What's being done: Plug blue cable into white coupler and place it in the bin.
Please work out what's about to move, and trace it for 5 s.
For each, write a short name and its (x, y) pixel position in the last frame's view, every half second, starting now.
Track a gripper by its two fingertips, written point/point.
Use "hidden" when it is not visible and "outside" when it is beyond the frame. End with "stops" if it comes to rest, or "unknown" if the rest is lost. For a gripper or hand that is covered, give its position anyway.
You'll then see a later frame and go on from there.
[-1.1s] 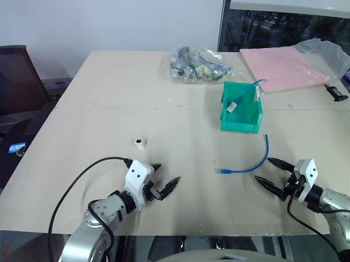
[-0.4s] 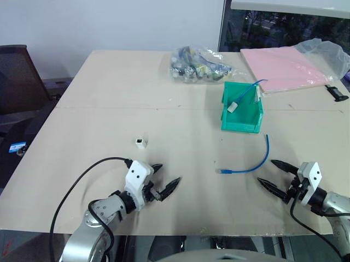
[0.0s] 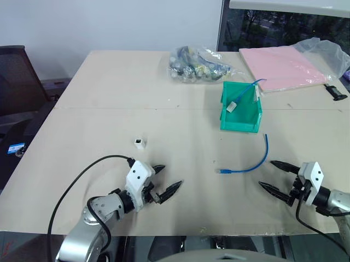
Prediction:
blue network cable: (253, 166) (252, 165) (247, 158) (233, 150) (231, 151) (234, 150) (245, 135) (256, 123) (265, 120) (267, 119) (268, 118)
left gripper: (166, 166)/(183, 181) (177, 158)/(183, 185) (173, 160)/(176, 187) (183, 153)/(185, 178) (199, 144)/(200, 161) (205, 149)/(206, 155) (220, 141)/(220, 144) (230, 132)/(229, 135) (224, 131)/(226, 134) (182, 136)/(193, 139) (139, 141)/(161, 144)
right gripper: (270, 162)/(258, 182) (230, 157)/(226, 179) (212, 158)/(213, 163) (216, 147)/(212, 160) (243, 144)/(232, 168) (242, 147)/(231, 168) (234, 141)/(224, 154) (233, 131)/(226, 138) (235, 126)/(232, 129) stops

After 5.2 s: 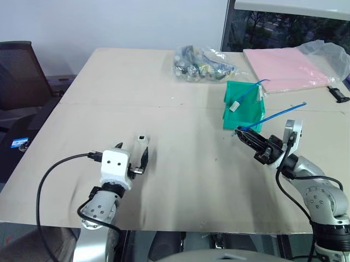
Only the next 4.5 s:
blue network cable: (269, 118) (269, 118) (260, 112) (244, 117) (237, 123) (234, 122) (243, 102) (256, 77) (255, 82) (261, 94)
white coupler: (141, 143) (141, 143) (175, 148) (206, 157) (209, 158) (209, 158) (219, 137) (232, 111) (238, 107) (246, 110)
green plastic bin: (242, 106) (242, 106) (242, 106) (242, 106) (242, 106) (242, 106) (243, 106) (244, 106) (249, 106) (255, 105)
blue cable with attached white coupler: (242, 97) (242, 97) (242, 97) (242, 97) (242, 97) (242, 97) (242, 96) (243, 95) (249, 94) (259, 96)
left gripper: (122, 142)/(148, 146) (131, 141)/(148, 142) (175, 144)/(181, 148) (209, 154)/(211, 163) (213, 155)/(214, 165) (213, 155)/(213, 165) (211, 135)/(216, 147) (208, 110)/(219, 124) (200, 103)/(214, 116) (185, 108)/(200, 120)
right gripper: (238, 127)/(235, 130) (237, 126)/(233, 130) (225, 128)/(222, 133) (212, 143)/(210, 149) (209, 150)/(207, 156) (207, 152)/(206, 158) (219, 129)/(218, 134) (234, 100)/(233, 104) (264, 85)/(254, 94) (283, 90)/(266, 104)

